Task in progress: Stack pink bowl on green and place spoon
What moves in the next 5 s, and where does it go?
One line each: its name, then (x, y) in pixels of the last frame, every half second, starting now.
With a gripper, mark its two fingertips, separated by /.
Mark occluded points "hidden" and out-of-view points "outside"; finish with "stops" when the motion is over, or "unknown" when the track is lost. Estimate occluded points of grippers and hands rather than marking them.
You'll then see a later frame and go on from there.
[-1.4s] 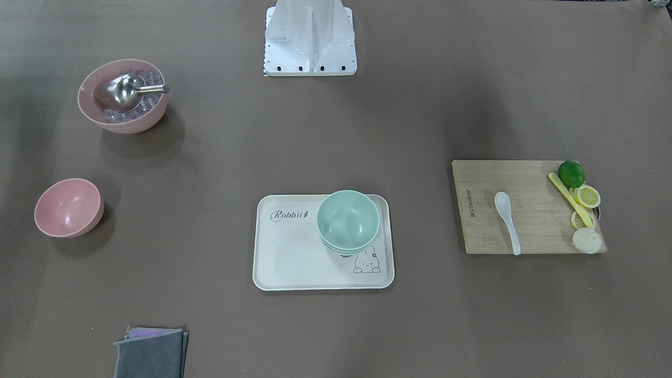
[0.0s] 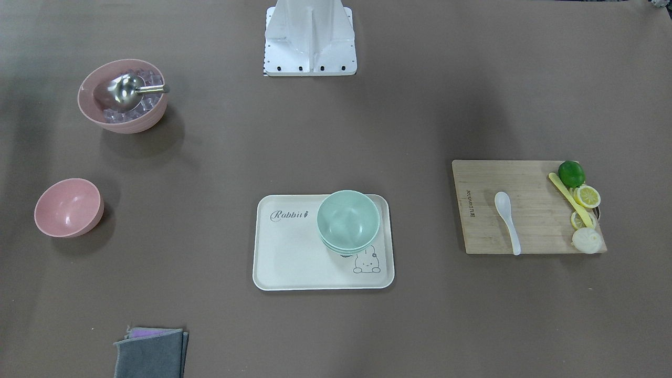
small pink bowl: (68, 208) (68, 208) (68, 208) (68, 208) (68, 208) (68, 208) (72, 210) (79, 213) (117, 214) (209, 212) (300, 210)
robot's left gripper: outside outside outside outside outside outside/(671, 145) outside outside/(669, 150) (657, 168)/(622, 170) (584, 195)/(549, 199) (564, 213)/(528, 215)
robot's right gripper: outside outside outside outside outside (32, 208)/outside (53, 221)/(14, 232) (55, 223)/(42, 226) (79, 224)/(77, 225) (207, 221)/(205, 221) (308, 210)/(306, 210)

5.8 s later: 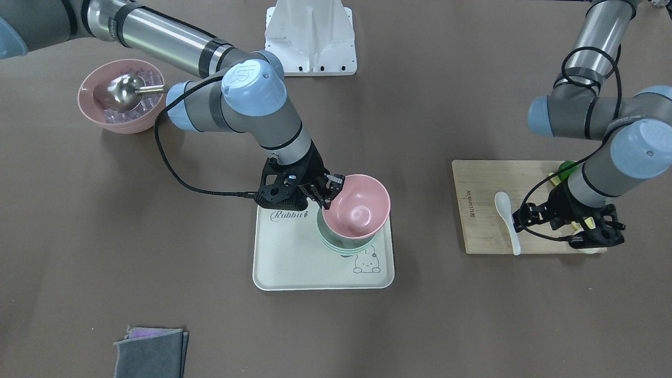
white soup spoon: (507, 218) (507, 218) (508, 219) (500, 221) (454, 218) (392, 212) (366, 218) (360, 230) stops
robot's left gripper: (550, 226)/(516, 227) (535, 225)/(505, 225) (517, 226)/(508, 226) (509, 227)/(503, 227) (455, 229)/(449, 229) (384, 216)/(377, 216) (368, 214)/(361, 214) (416, 219)/(380, 218) (567, 214)/(530, 208) outside/(650, 184) outside
robot's right gripper: (328, 206)/(326, 206) (327, 206)/(325, 206) (325, 203)/(299, 202) (294, 202)/(256, 199) (185, 216)/(148, 214) (79, 219)/(39, 222) (48, 214)/(7, 219) (27, 214)/outside outside outside outside

